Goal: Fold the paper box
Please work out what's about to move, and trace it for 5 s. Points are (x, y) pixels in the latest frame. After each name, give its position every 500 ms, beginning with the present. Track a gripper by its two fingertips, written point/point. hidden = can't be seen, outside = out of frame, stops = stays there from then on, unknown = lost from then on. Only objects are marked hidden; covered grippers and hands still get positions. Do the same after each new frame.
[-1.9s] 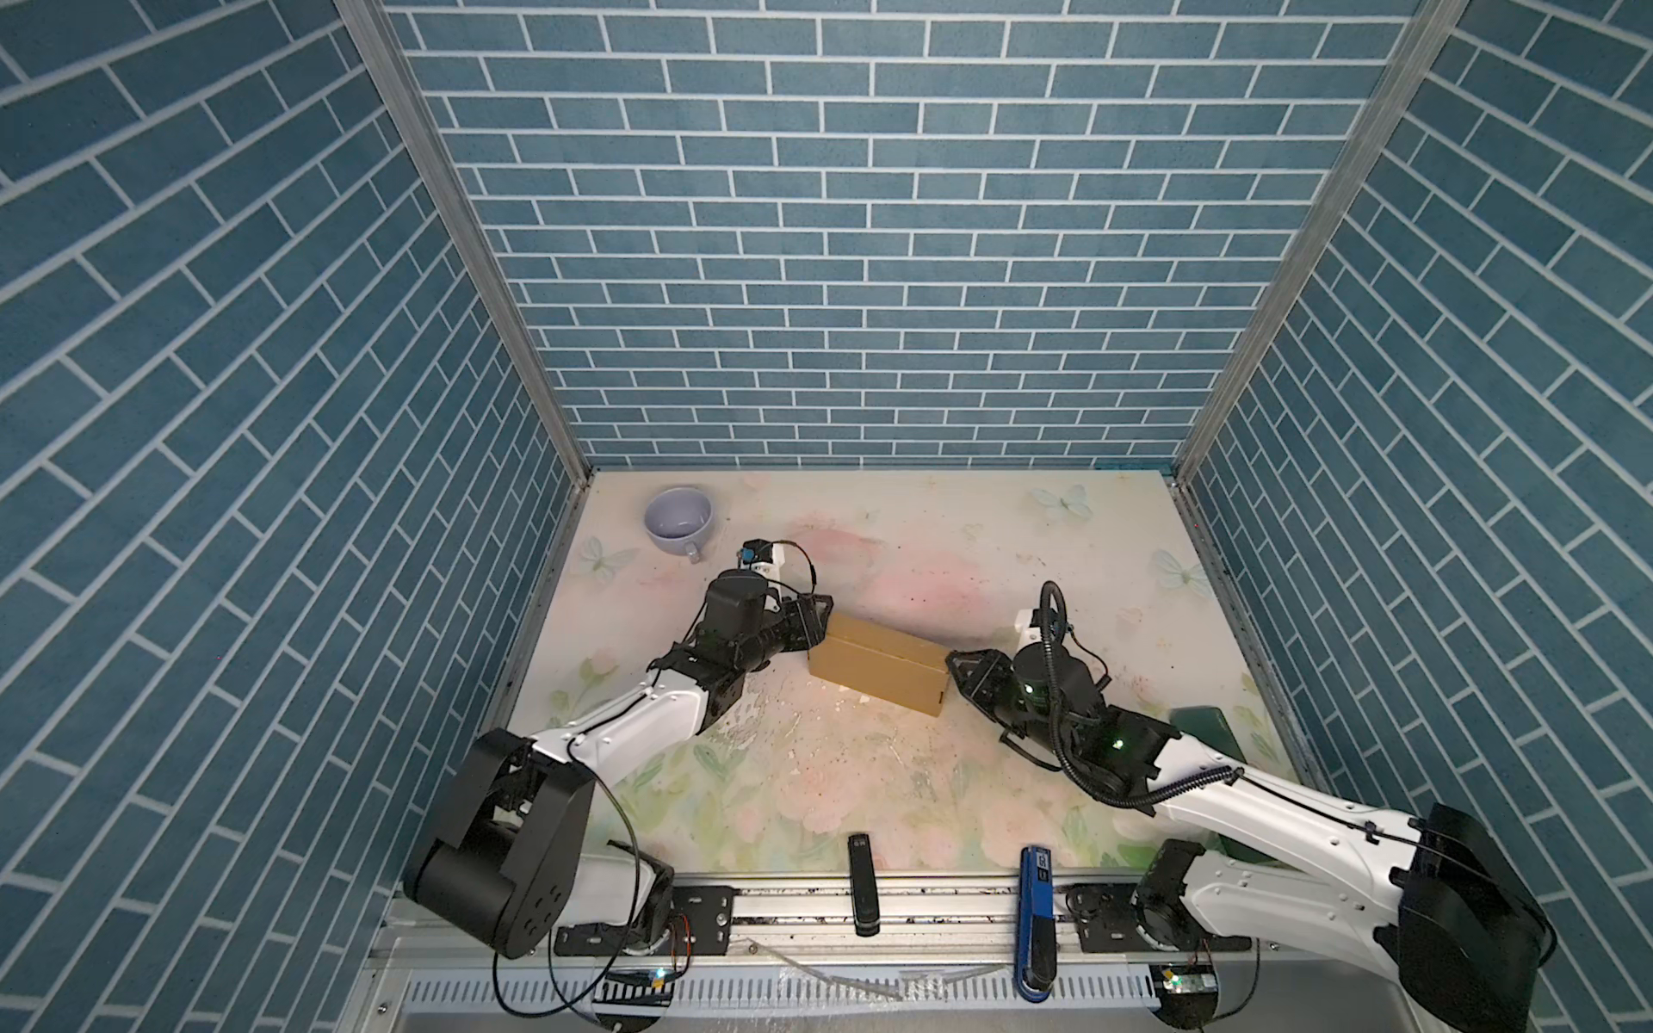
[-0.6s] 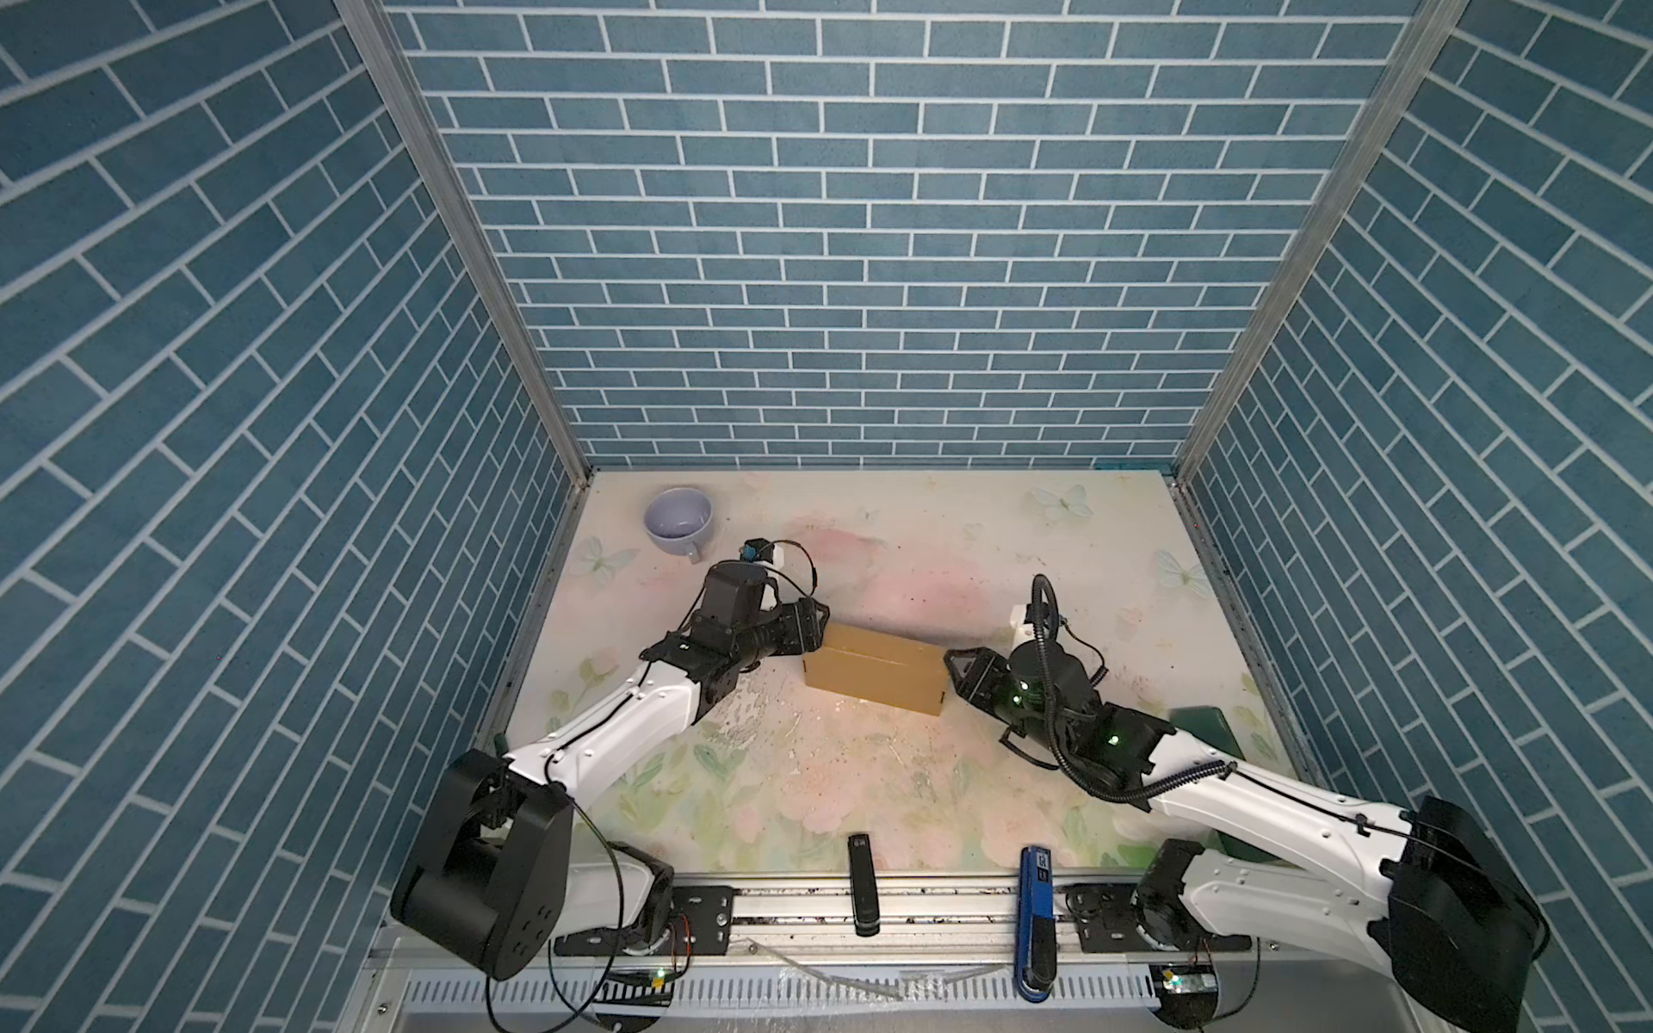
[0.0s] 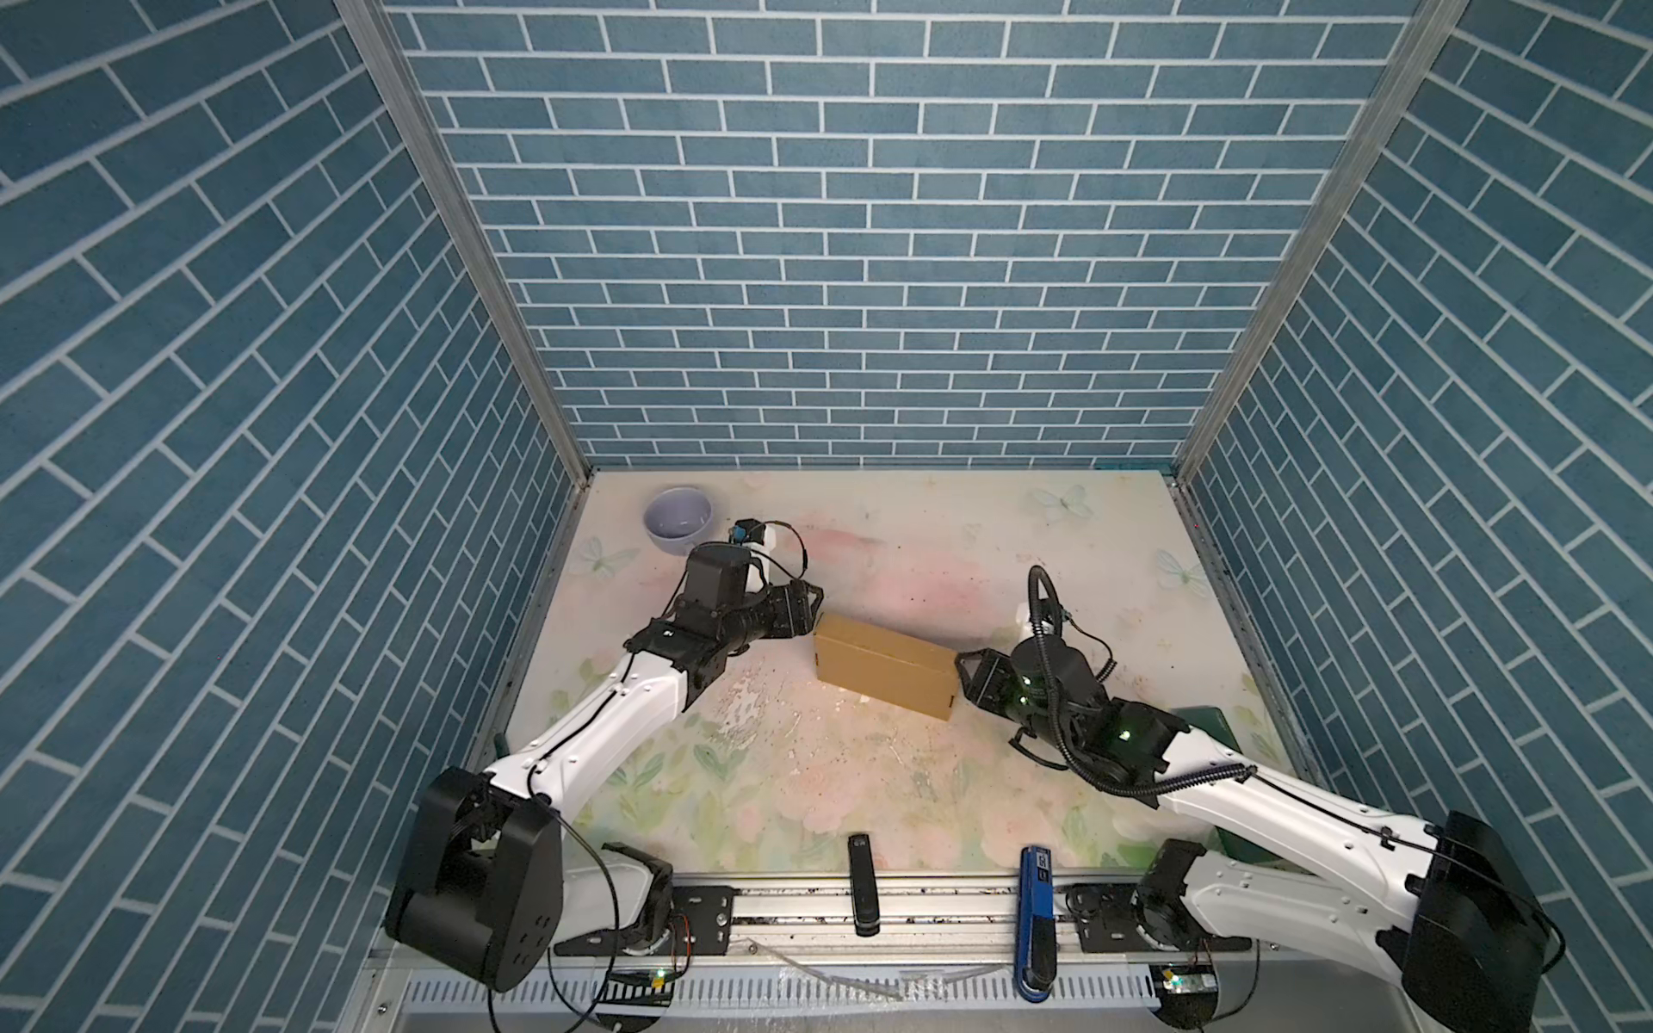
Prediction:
robot's left gripper: (780, 595)/(821, 593) (782, 590)/(817, 590) (799, 612)/(827, 613) (803, 629)/(829, 628) (806, 629)/(829, 630) (805, 628)/(828, 628) (805, 628)/(827, 628) (806, 628)/(829, 628) (804, 630)/(827, 630) (784, 679)/(809, 677) (777, 642)/(810, 641)

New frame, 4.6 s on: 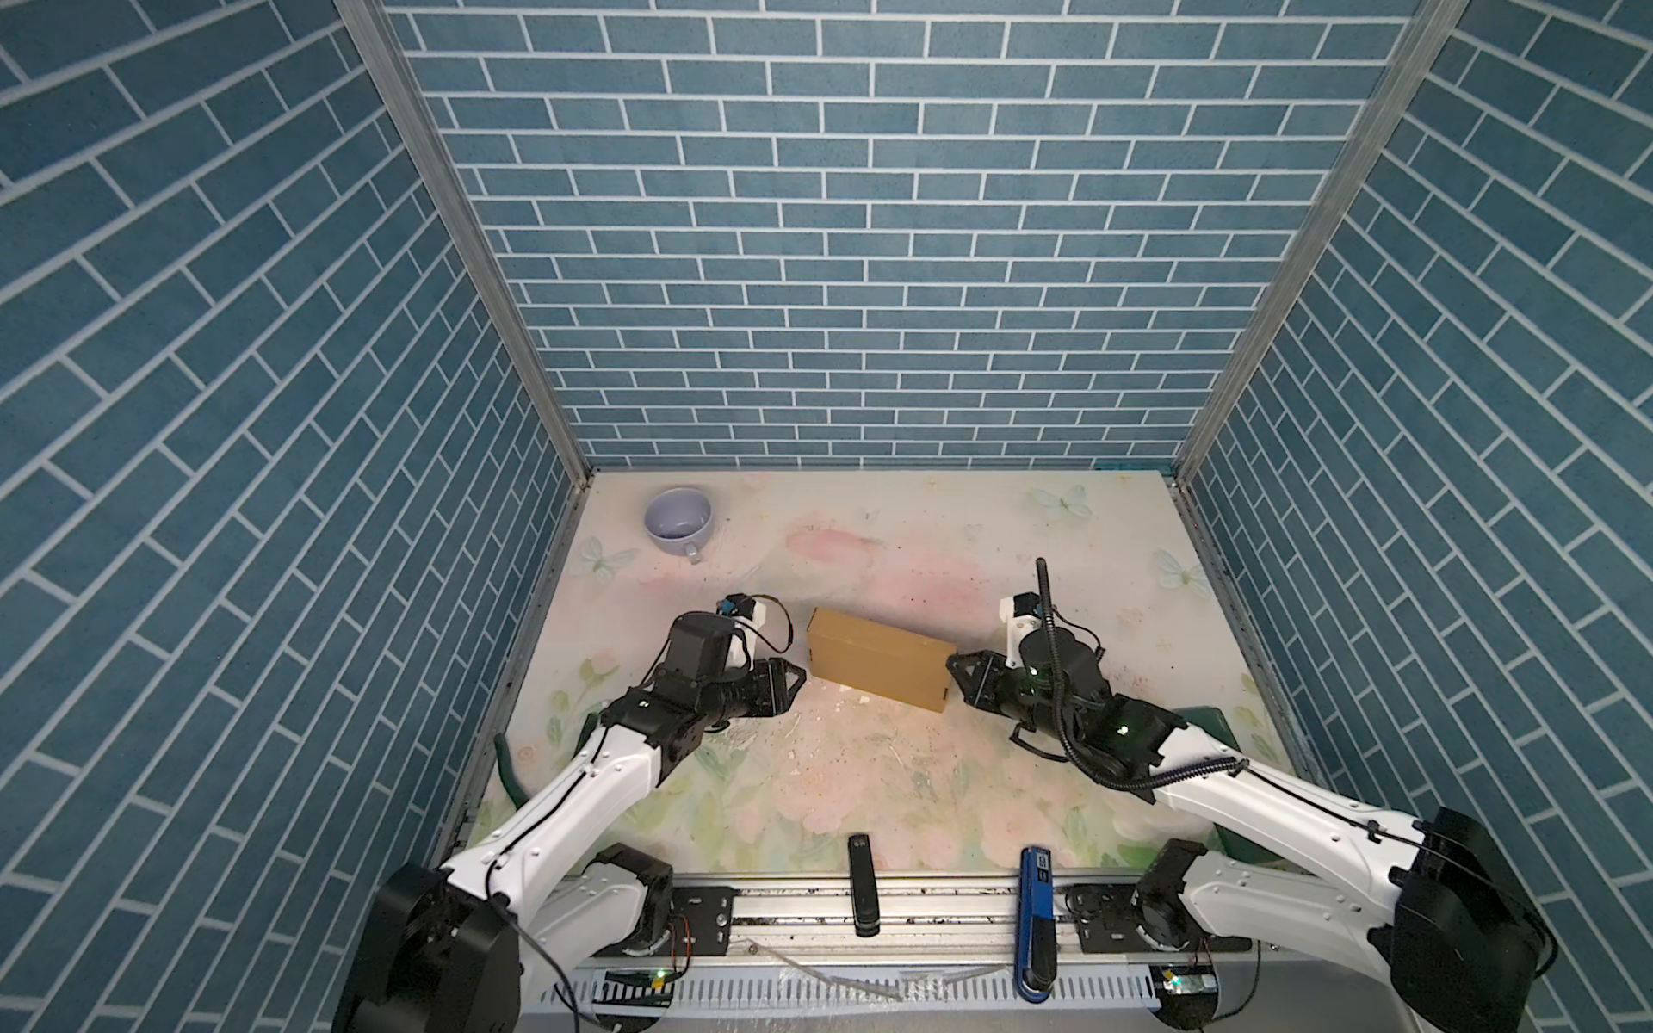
robot's left gripper: (779, 677)/(805, 675) (782, 634)/(814, 633) (793, 624)/(823, 625) (801, 621)/(826, 622) (794, 649)/(819, 649) (782, 640)/(812, 641) (782, 645)/(810, 645) (779, 656)/(806, 656) (774, 669)/(801, 666) (732, 652)/(787, 645) (675, 638)/(740, 626)
robot's right gripper: (949, 664)/(956, 666) (941, 661)/(950, 663) (939, 665)/(956, 669) (933, 659)/(946, 662) (927, 659)/(938, 661) (925, 662)/(936, 663) (921, 675)/(931, 676) (935, 697)/(946, 698) (951, 697)/(963, 698) (945, 653)/(974, 656) (923, 601)/(974, 608)

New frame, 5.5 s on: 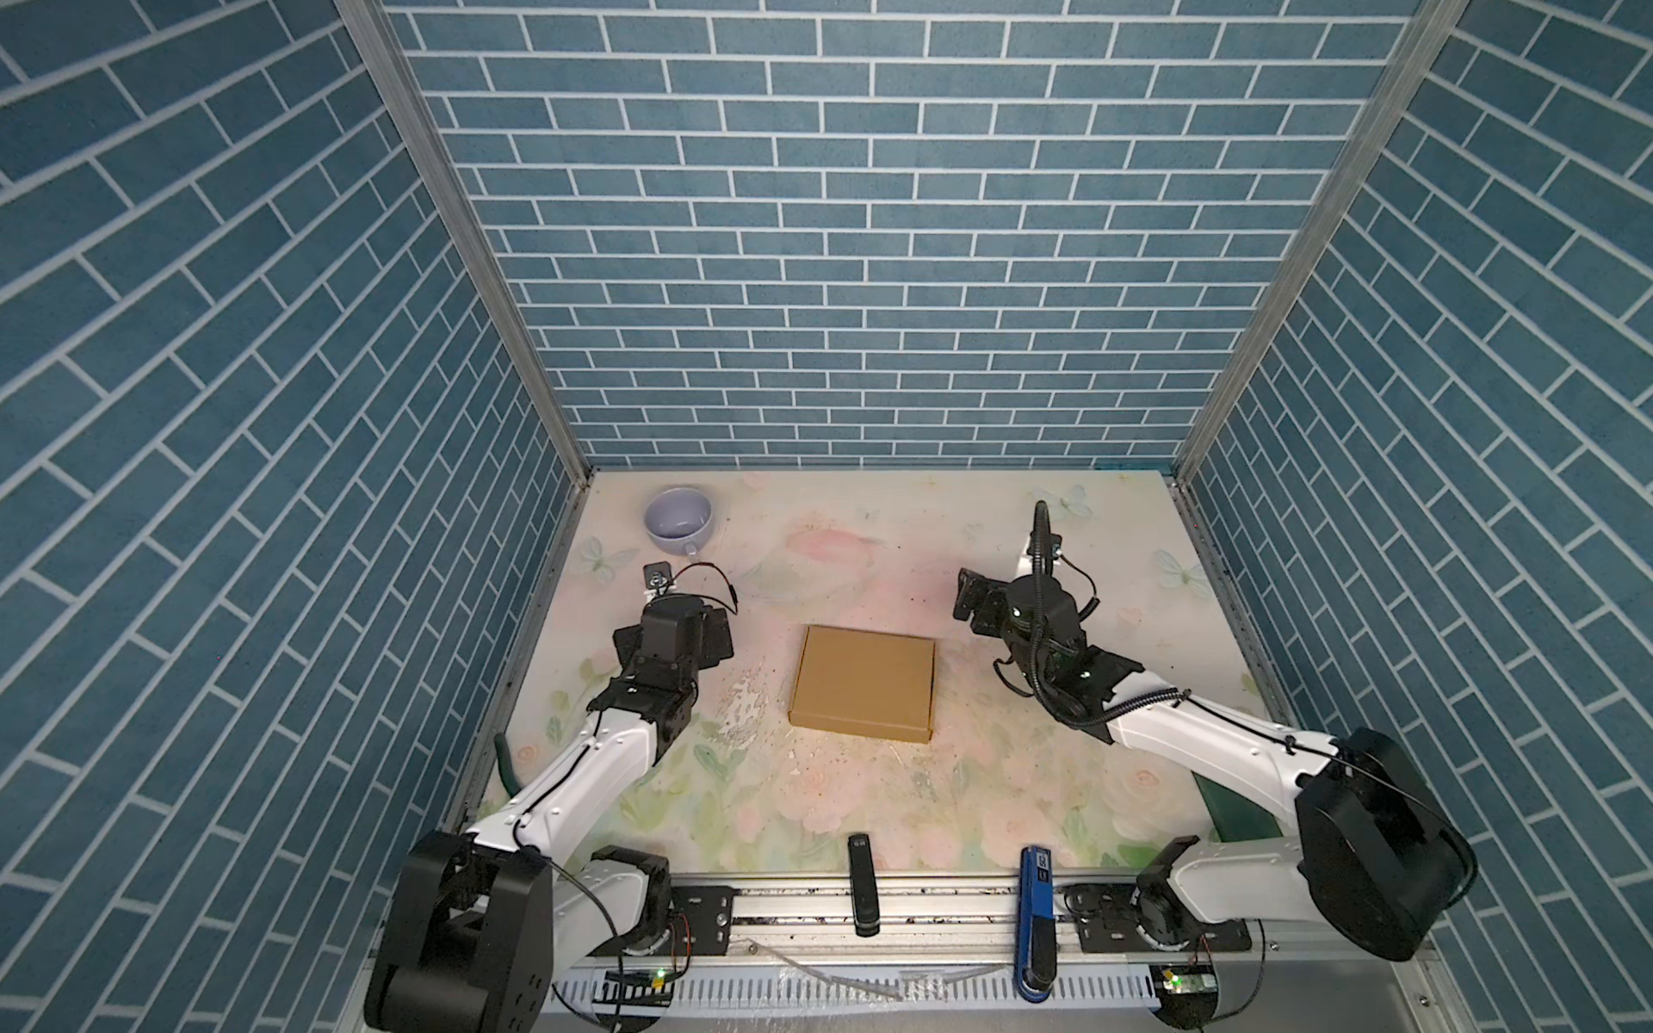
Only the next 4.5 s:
robot's right gripper: (963, 572)/(1020, 583) (1002, 582)/(1062, 594) (1025, 605)/(1088, 617) (1027, 607)/(1092, 616) (1067, 601)/(1138, 614) (1117, 607)/(1190, 625) (1122, 611)/(1185, 625) (1117, 601)/(1181, 614) (1102, 609)/(1165, 618) (1101, 611)/(1164, 620)

